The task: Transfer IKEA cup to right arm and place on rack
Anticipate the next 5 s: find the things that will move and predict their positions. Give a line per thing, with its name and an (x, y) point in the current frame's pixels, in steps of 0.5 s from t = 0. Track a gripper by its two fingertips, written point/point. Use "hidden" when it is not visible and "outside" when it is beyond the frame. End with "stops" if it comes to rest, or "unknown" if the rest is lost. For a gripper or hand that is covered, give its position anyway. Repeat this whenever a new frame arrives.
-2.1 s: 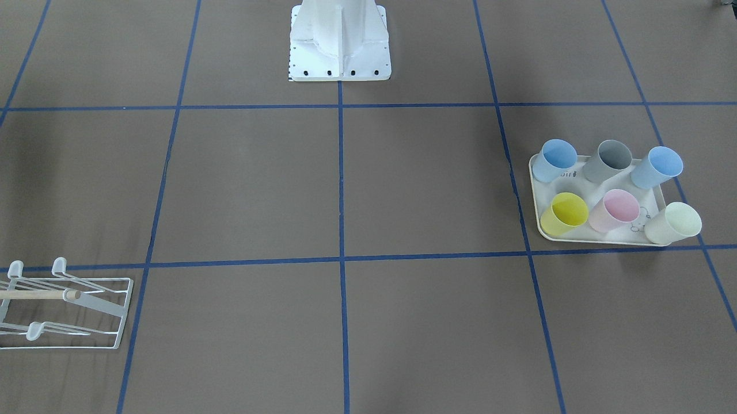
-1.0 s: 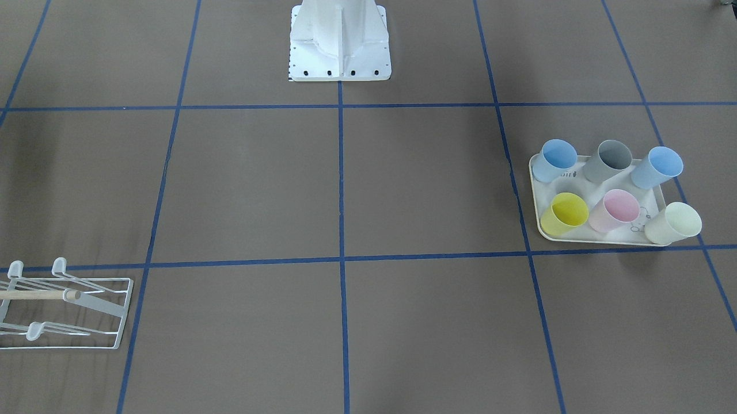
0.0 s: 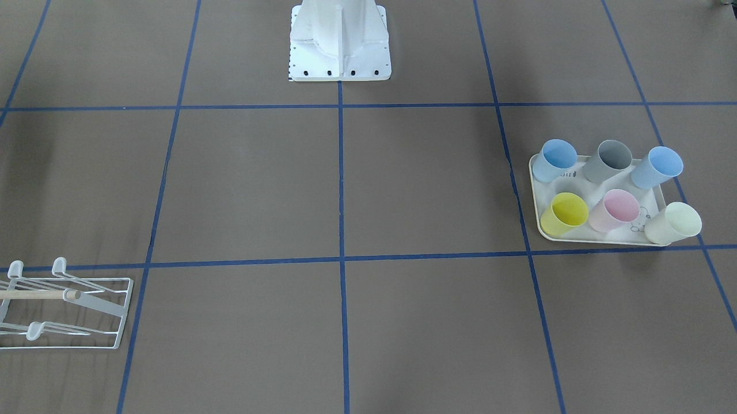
light blue cup: (656, 168) (656, 168) (656, 168) (656, 168) (658, 167) (682, 162) (705, 157) (729, 152) (635, 137) (542, 123) (483, 109)
robot's left gripper: outside outside/(712, 141) (722, 167)/(683, 157) (702, 171)/(665, 160) (690, 172)/(661, 164) (666, 172)/(665, 171) (715, 165)/(713, 165) outside (689, 126)/(687, 125) (561, 126)/(560, 126) (456, 122)/(456, 121)
robot's right gripper: outside outside outside outside outside outside outside outside (17, 191)/outside (137, 190)/(90, 197) (247, 156)/(209, 159)

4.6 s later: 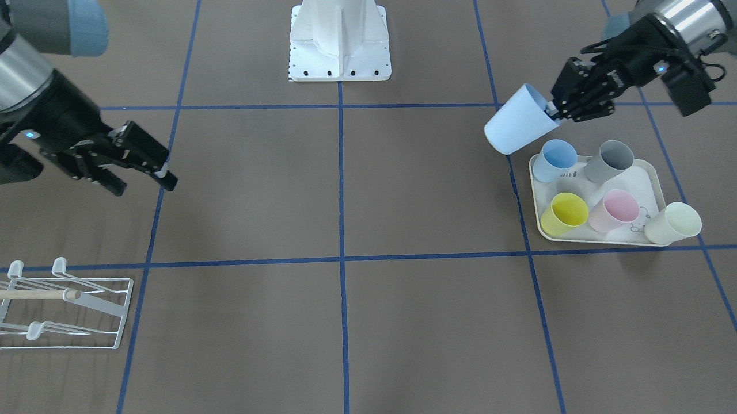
light blue cup: (521, 120) (472, 105) (424, 91) (396, 87) (377, 86) (364, 83) (351, 81) (339, 79) (328, 79) (318, 80) (312, 83)
robot's left gripper: (536, 128)/(535, 127) (446, 119)/(445, 118) (417, 103)/(417, 102) (394, 103)/(394, 101) (377, 101)/(377, 100) (369, 98)/(369, 97) (360, 96)/(360, 95) (344, 94)/(344, 93) (328, 96)/(328, 94) stops
robot's right gripper: (172, 185)/(125, 191) (257, 148)/(223, 152) (280, 114)/(266, 125) (292, 94)/(284, 111) (295, 92)/(287, 109) (295, 91)/(289, 109) (297, 89)/(292, 107) (301, 88)/(295, 106) (304, 87)/(298, 105) (306, 86)/(299, 104) (310, 92)/(306, 102)

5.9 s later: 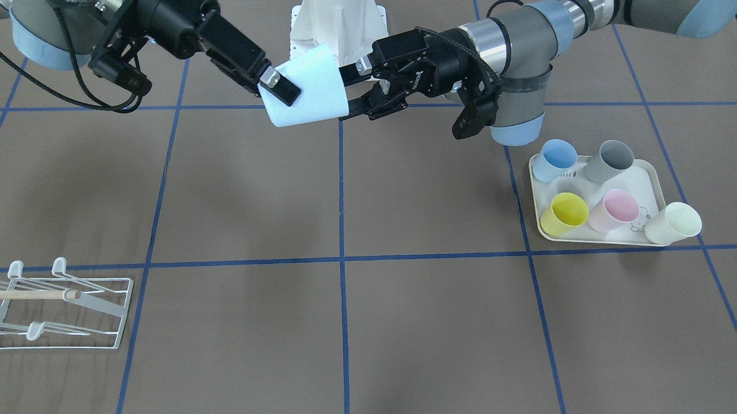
light blue cup: (304, 87) (187, 185) (103, 254) (86, 260) (70, 266) (56, 256) (44, 245) stops
robot's left gripper: (343, 119)/(343, 86) (358, 138)/(356, 105) (361, 146)/(358, 115) stops
robot's right gripper: (269, 121)/(269, 129) (169, 212)/(161, 214) (84, 269)/(58, 263) (69, 270)/(33, 260) (74, 275)/(37, 265) (60, 273)/(24, 262) (48, 253)/(13, 242) (45, 251)/(11, 240) (45, 254)/(11, 242) (46, 257)/(11, 245) (47, 260)/(12, 248)

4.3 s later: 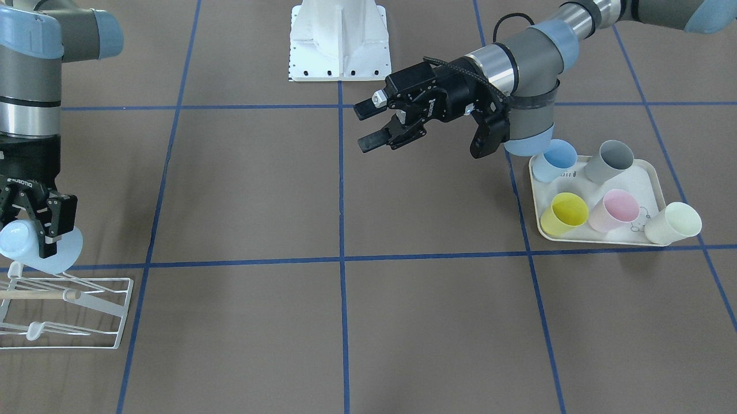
light blue cup: (40, 246) (41, 248) (43, 251) (53, 258) (63, 264) (71, 268) (73, 266) stops
robot's left gripper: (360, 146)/(357, 114) (360, 145)/(357, 113) (360, 145)/(357, 113) (360, 145)/(357, 113) (360, 145)/(357, 113) (361, 145)/(358, 113) (426, 183)/(417, 152) (603, 250)/(573, 225) outside/(730, 257) outside outside
robot's right gripper: (46, 256)/(11, 244) (46, 259)/(11, 247) (48, 262)/(13, 250) (53, 264)/(19, 251) (60, 266)/(26, 253) (78, 266)/(31, 249) (98, 248)/(49, 235) (124, 213)/(78, 207) (132, 200)/(87, 195) (132, 196)/(87, 191) (136, 193)/(91, 189)

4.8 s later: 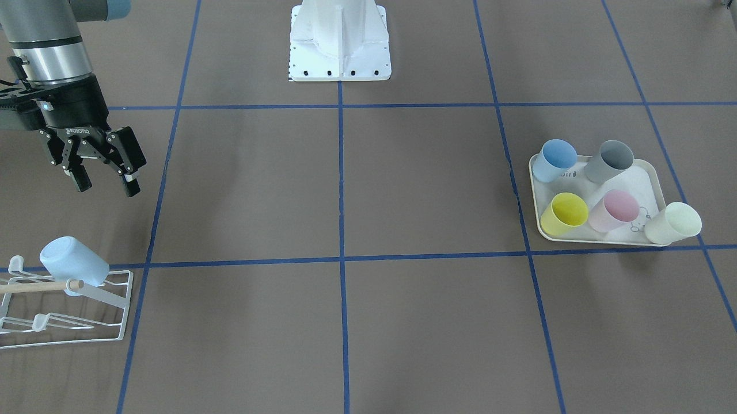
cream white cup: (674, 223) (674, 223) (673, 223) (673, 224) (672, 224) (665, 220) (637, 201) (609, 182) (536, 148) (410, 94) (355, 60)
robot's left gripper: outside outside/(736, 247) outside/(714, 231) (730, 238)/(694, 227) (705, 236)/(678, 227) (689, 232)/(687, 232) (721, 228)/(719, 228) (706, 201)/(704, 201) (549, 148)/(548, 148) (428, 102)/(428, 101) (354, 63)/(354, 62)
robot's right gripper: (134, 194)/(89, 190) (137, 193)/(92, 189) (137, 193)/(92, 189) (137, 194)/(92, 190) (138, 195)/(93, 190) (147, 185)/(103, 183) (142, 183)/(99, 180) (135, 182)/(93, 179) (127, 164)/(86, 163) (139, 145)/(102, 145) (173, 127)/(146, 130)

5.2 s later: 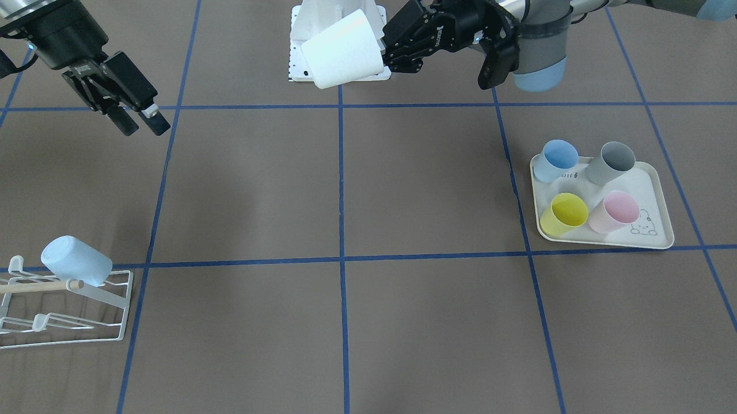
cream white cup: (343, 49) (342, 47) (340, 44) (335, 43) (325, 45) (316, 47) (307, 48) (299, 46) (291, 44) stops
robot's left gripper: (352, 61)/(352, 60) (348, 57)/(349, 56) (348, 58)/(348, 57) (346, 61)/(346, 60) (331, 66)/(331, 65) (327, 67)/(327, 67) (316, 62)/(316, 61) (306, 57)/(306, 56) (303, 58)/(303, 57) stops
robot's right gripper: (187, 119)/(166, 126) (200, 93)/(196, 111) (215, 63)/(223, 90) (246, 42)/(254, 74) (265, 34)/(271, 67) (269, 31)/(274, 65) (274, 30)/(279, 64) (276, 33)/(281, 67) (279, 37)/(284, 67) (280, 38)/(284, 67) (284, 43)/(287, 66)

